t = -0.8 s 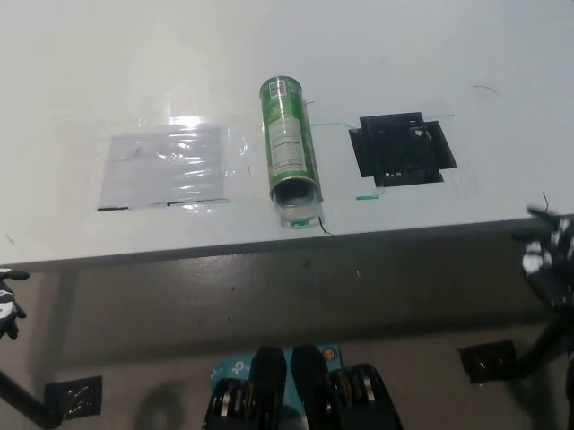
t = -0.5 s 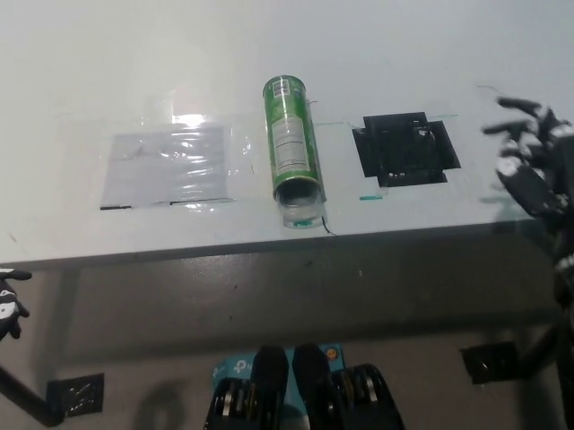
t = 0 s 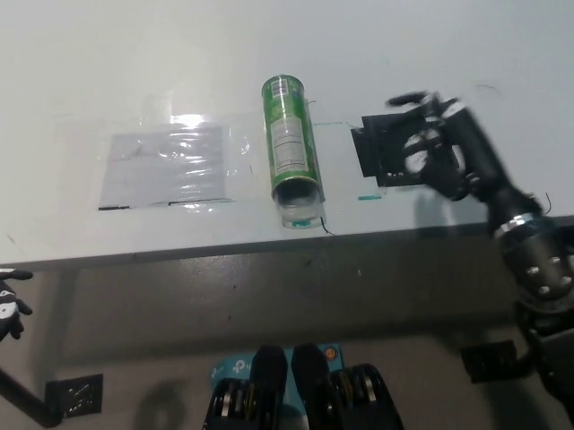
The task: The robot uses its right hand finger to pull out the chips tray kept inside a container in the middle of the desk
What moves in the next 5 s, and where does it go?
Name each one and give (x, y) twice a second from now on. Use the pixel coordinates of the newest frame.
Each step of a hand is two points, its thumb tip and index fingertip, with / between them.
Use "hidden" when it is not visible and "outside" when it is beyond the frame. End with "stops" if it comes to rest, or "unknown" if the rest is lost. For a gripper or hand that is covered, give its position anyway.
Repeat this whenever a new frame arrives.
clear plastic chips tray: (293, 167) (293, 167) (293, 167) (293, 167) (293, 167) (293, 167) (294, 169) (302, 197) (308, 223) (304, 227) (300, 224)
left robot hand: (16, 295)/(32, 274) (17, 294)/(33, 274) (18, 294)/(34, 275) (12, 290)/(29, 271) (13, 289)/(29, 271) (13, 287)/(29, 269) (13, 285)/(29, 266) (12, 281)/(28, 263) stops
right robot hand: (404, 147)/(387, 103) (337, 169)/(311, 159) (312, 187)/(279, 192) (311, 199)/(286, 205) (309, 199)/(280, 202) (306, 203)/(279, 205) (303, 209)/(278, 210) (321, 252)/(294, 244) (341, 289)/(314, 277) (336, 295)/(310, 265) (336, 289)/(311, 241)

